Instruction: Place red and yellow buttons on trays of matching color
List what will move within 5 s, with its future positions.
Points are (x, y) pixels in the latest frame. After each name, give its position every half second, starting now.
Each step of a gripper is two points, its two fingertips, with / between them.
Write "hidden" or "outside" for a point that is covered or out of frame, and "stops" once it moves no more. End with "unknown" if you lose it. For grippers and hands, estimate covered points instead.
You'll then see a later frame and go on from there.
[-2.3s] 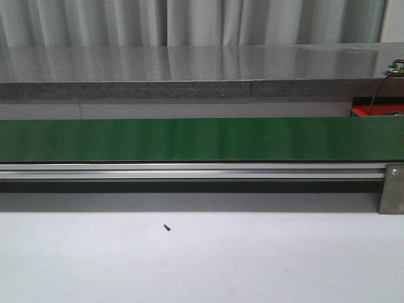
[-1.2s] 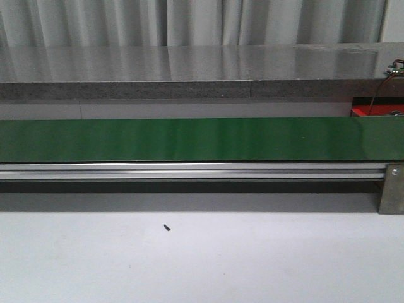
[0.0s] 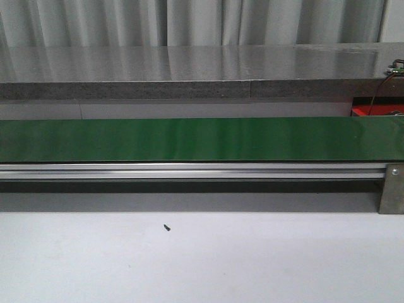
yellow push button: hidden hidden hidden hidden (10, 118) (32, 118) (59, 118) (85, 117) (113, 117) (138, 117) (163, 117)

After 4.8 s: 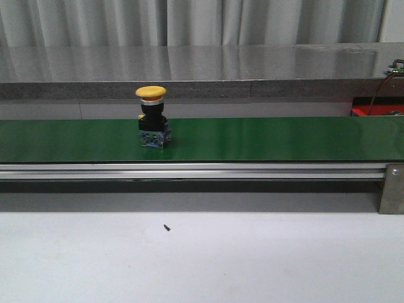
yellow push button: (153, 117) (179, 117) (204, 116) (231, 116) (258, 116) (285, 115) (311, 115) (339, 115) (365, 114) (390, 115) hidden
yellow push button: hidden hidden hidden hidden (9, 112) (32, 112) (55, 112) (79, 111) (105, 111) (130, 111) (155, 111)
robot's right gripper: outside outside outside outside outside outside outside outside (401, 64)/outside (373, 108)/outside (397, 115)/outside

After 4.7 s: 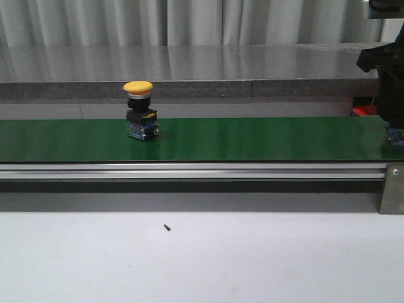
yellow push button: (141, 111) (165, 111) (189, 110) (215, 110) (241, 110) (268, 110) (294, 109) (321, 109) (346, 103) hidden hidden
robot's right gripper: (387, 115)/outside outside outside outside outside outside (362, 80)/(398, 81) (316, 83)/(345, 84) (332, 115)/(350, 113) outside outside

